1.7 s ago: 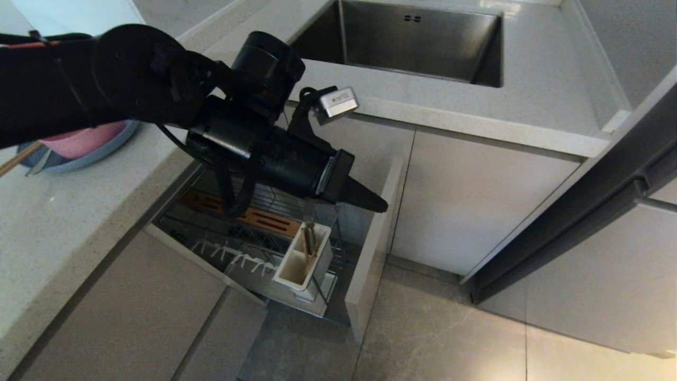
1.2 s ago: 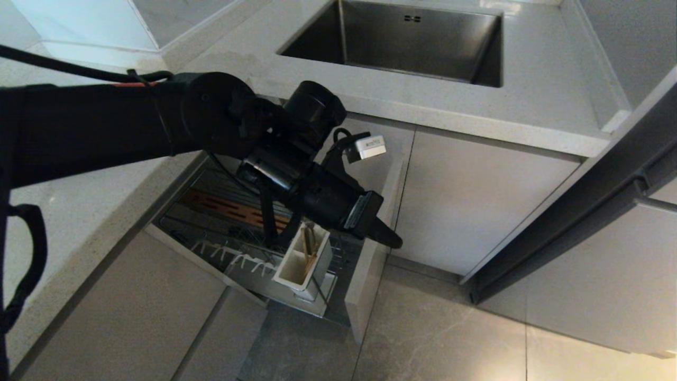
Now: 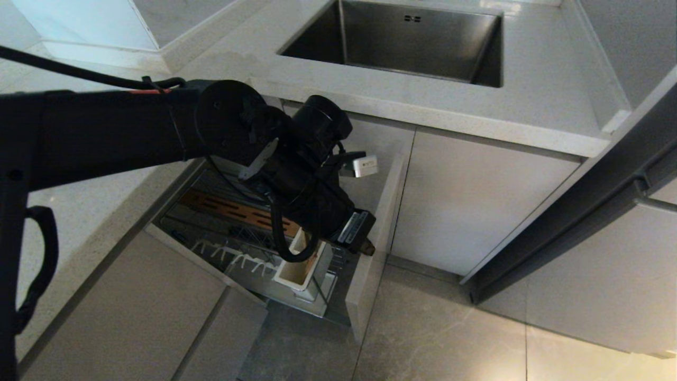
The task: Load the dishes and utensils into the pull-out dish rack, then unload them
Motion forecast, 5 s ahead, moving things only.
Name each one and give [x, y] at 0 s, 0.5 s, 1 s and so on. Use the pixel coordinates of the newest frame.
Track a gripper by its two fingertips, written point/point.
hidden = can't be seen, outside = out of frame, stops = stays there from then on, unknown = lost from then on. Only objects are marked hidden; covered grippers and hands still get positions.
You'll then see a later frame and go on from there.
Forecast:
pull-out dish rack drawer: [298, 243] [298, 243] [298, 243] [298, 243] [298, 243] [298, 243] [295, 243] [284, 239] [269, 234] [253, 228] [237, 221]
robot's left gripper: [368, 250]/[369, 251] [351, 247]/[352, 247] [348, 227]/[349, 228] [369, 193]/[370, 193] [400, 227]/[401, 228] [389, 246]/[390, 247] [377, 247]/[378, 247] [361, 237]/[362, 237] [329, 215]/[330, 216] [287, 204]/[288, 204] [229, 195]/[230, 196]

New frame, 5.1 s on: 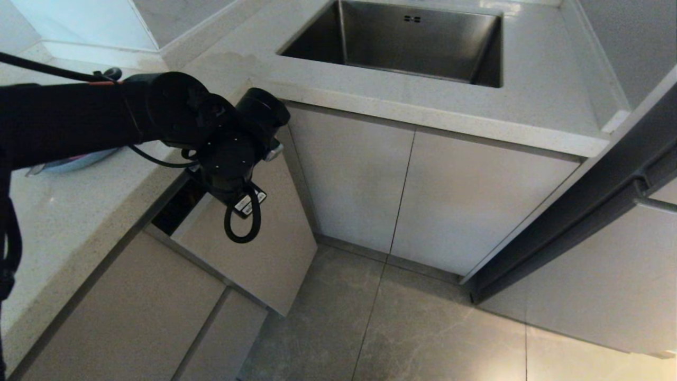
robot's left gripper: [225, 195]/[226, 195] [224, 193]/[225, 194] [220, 204]/[221, 205] [226, 219]/[227, 220] [223, 217]/[223, 217] [209, 213]/[210, 213] [212, 213]/[213, 214] [256, 201]/[256, 202] [196, 130]/[198, 131] outside outside

